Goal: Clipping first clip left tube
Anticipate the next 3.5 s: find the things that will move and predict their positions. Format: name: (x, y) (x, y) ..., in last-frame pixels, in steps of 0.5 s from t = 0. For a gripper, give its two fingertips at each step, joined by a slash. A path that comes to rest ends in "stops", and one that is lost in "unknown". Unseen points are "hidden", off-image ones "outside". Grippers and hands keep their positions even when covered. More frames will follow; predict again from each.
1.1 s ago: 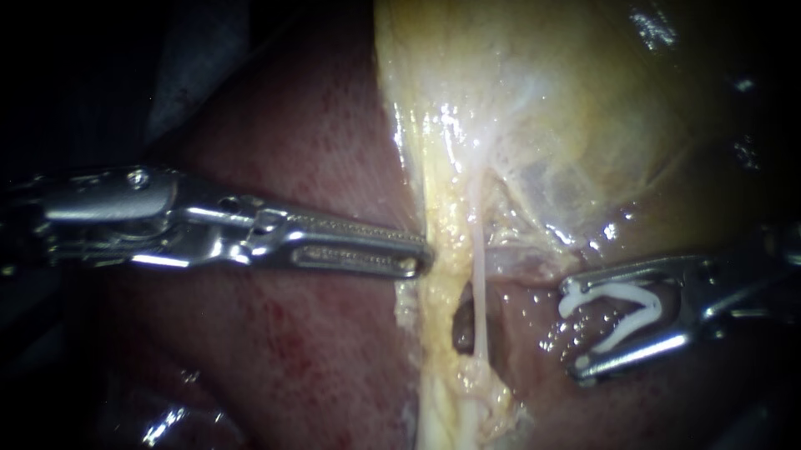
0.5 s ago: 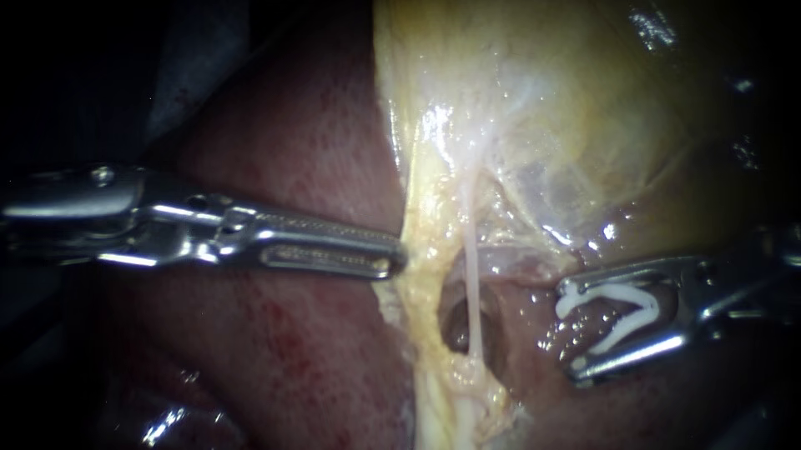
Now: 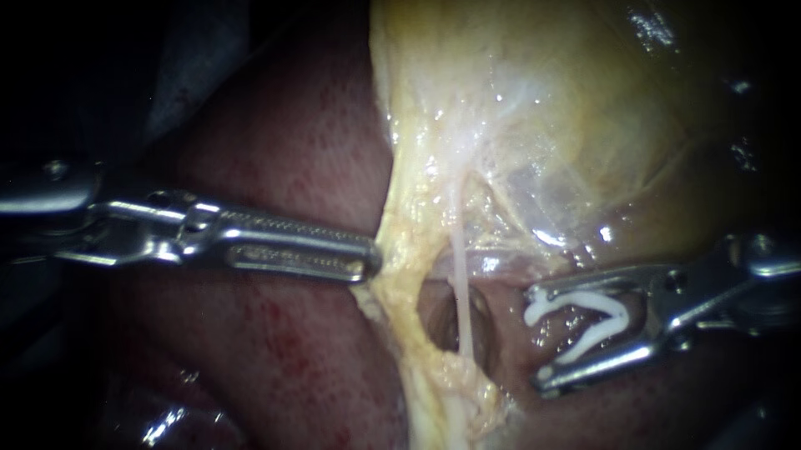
white surgical clip: (576, 330) (526, 333) (477, 336) (454, 349) (427, 365) (419, 363) (412, 361) (405, 359)
left gripper: (380, 256)/(368, 270) (386, 264)/(373, 279) (392, 271)/(378, 288) stops
right gripper: (528, 294)/(537, 387) (483, 299)/(482, 389) (438, 304)/(428, 391) (417, 318)/(408, 402) (396, 334)/(379, 414) (390, 337)/(372, 399) (385, 341)/(366, 385) (380, 344)/(360, 374)

